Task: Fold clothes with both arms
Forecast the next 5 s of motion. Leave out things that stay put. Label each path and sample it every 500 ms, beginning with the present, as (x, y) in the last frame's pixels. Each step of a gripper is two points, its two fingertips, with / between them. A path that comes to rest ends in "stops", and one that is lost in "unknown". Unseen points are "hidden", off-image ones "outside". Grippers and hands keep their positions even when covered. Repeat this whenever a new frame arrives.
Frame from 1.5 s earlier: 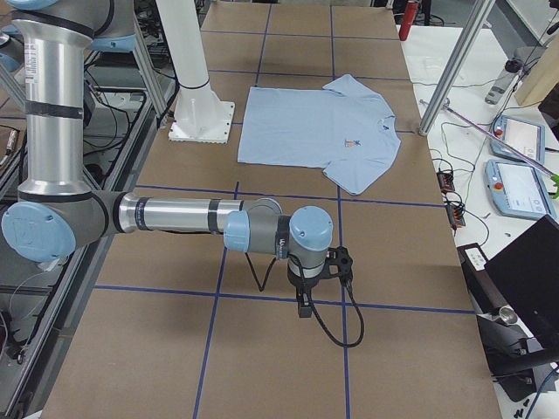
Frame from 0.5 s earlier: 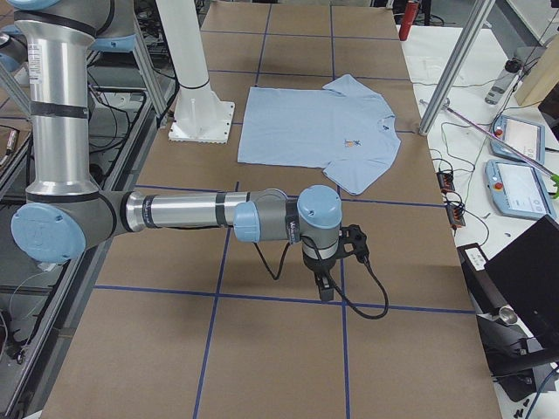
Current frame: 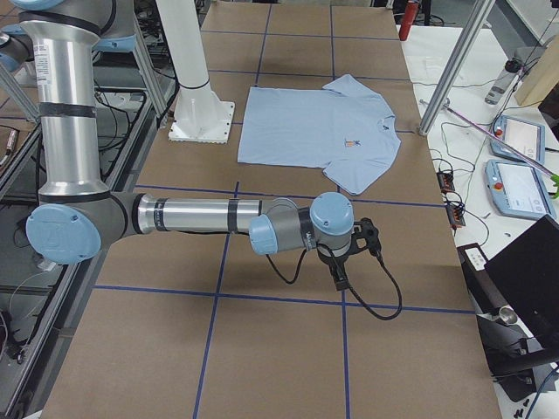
robot's right gripper: (330, 252)/(339, 282) (352, 220)/(358, 248) (361, 193)/(365, 216) (353, 186)/(357, 202) (352, 188)/(354, 198) (354, 188)/(356, 196) (356, 192)/(357, 198) (358, 193)/(358, 194) (363, 178)/(363, 178) (359, 150)/(359, 150) (356, 141)/(356, 141)

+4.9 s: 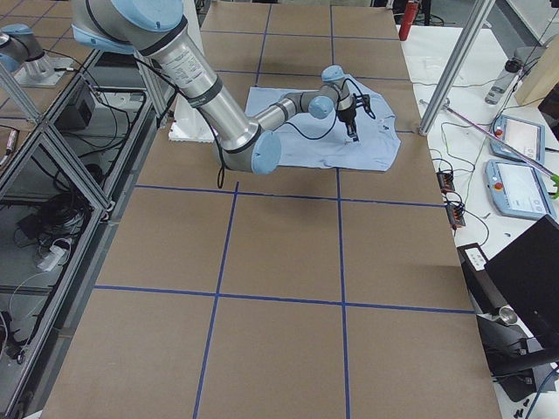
robot's left gripper: outside outside outside (343, 10)/(338, 17) (346, 36)/(344, 42) (347, 61)/(348, 67) (346, 74)/(346, 78) (346, 76)/(346, 79) (349, 79)/(349, 80) (349, 91)/(349, 91) (345, 101)/(345, 101)
robot's right gripper: (356, 141)/(356, 141) (355, 138)/(355, 139) (356, 121)/(357, 132) (367, 123)/(371, 137) (383, 149)/(391, 167) (387, 172)/(398, 193) stops

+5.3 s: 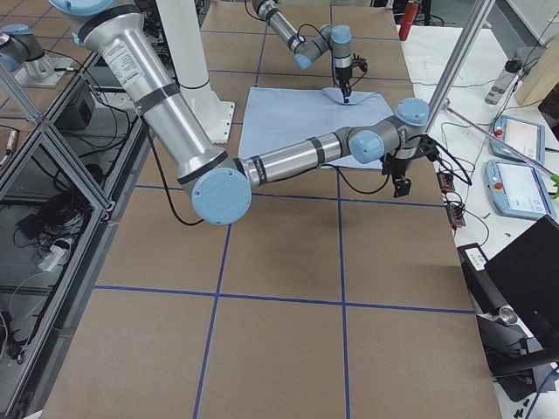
robot's left gripper: (346, 104)/(346, 104) (346, 103)/(346, 104) (337, 90)/(339, 96) (312, 80)/(313, 85) (282, 77)/(283, 82) (262, 85)/(264, 89) (253, 88)/(254, 92) (251, 90)/(252, 93) (251, 90)/(251, 91) stops
robot's right gripper: (385, 175)/(396, 196) (382, 174)/(393, 194) (354, 157)/(358, 176) (306, 147)/(303, 167) (265, 138)/(258, 157) (250, 135)/(242, 154) (249, 136)/(241, 154) (249, 136)/(241, 155) (249, 137)/(241, 155) (247, 144)/(239, 162) (243, 153)/(235, 165)

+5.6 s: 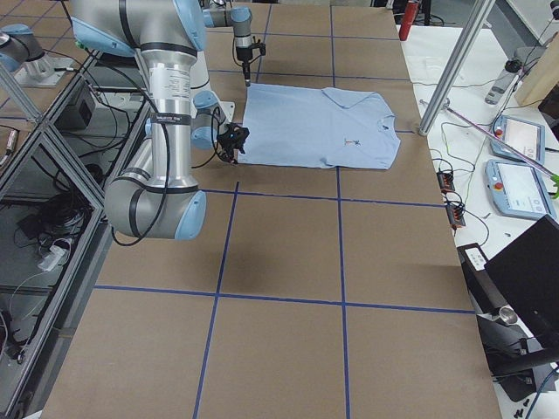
light blue t-shirt: (317, 127) (317, 127) (317, 127) (317, 125) (322, 124) (326, 122) (333, 122) (339, 122) stops
robot's left gripper: (248, 88)/(248, 88) (248, 88)/(248, 88) (248, 88)/(248, 88) (242, 77)/(242, 77) (252, 57)/(252, 57) (290, 52)/(290, 52) (318, 56)/(318, 57) (339, 67)/(339, 67) (350, 79)/(350, 79) (352, 83)/(352, 83) (353, 83)/(353, 83)
robot's right gripper: (243, 154)/(236, 164) (243, 158)/(241, 161) (243, 160)/(242, 161) (243, 146)/(243, 146) (255, 131)/(255, 131) (299, 122)/(299, 122) (335, 125)/(335, 125) (362, 137)/(362, 137) (370, 147)/(370, 147) stops

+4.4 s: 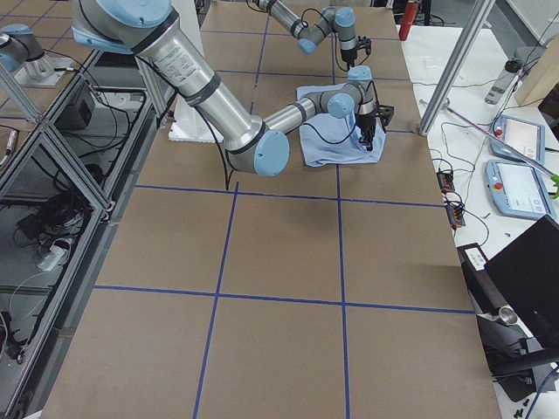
robot's left gripper: (352, 82)/(352, 83) (353, 83)/(353, 83) (353, 83)/(353, 83) (353, 83)/(353, 84) (351, 74)/(350, 84) (325, 73)/(322, 81) (308, 80)/(306, 86) (305, 86)/(305, 89) (303, 88)/(302, 91) (300, 91)/(299, 93) (303, 87)/(303, 87)
robot's right gripper: (370, 151)/(370, 151) (369, 149)/(369, 150) (371, 149)/(371, 149) (372, 147)/(372, 147) (379, 144)/(378, 154) stops

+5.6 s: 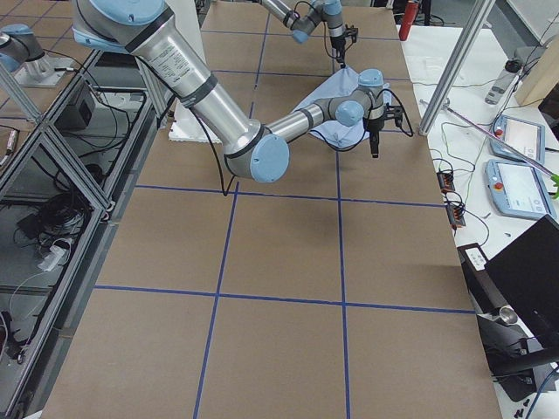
light blue t-shirt: (341, 110) (349, 104) (356, 98) (362, 93) (362, 93) (362, 93) (362, 93) (362, 93) (358, 100) (354, 108) (350, 115)
robot's left gripper: (343, 69)/(343, 69) (374, 59)/(374, 60) (377, 50)/(376, 55) (375, 46)/(371, 57) stops
robot's right gripper: (375, 142)/(375, 157) (374, 140)/(375, 155) (365, 135)/(365, 150) (354, 117)/(352, 131) (344, 113)/(342, 125) (341, 117)/(340, 126) (340, 118)/(338, 126) (339, 122)/(338, 124) (341, 123)/(341, 123) (340, 130)/(340, 131) (315, 144)/(315, 144)

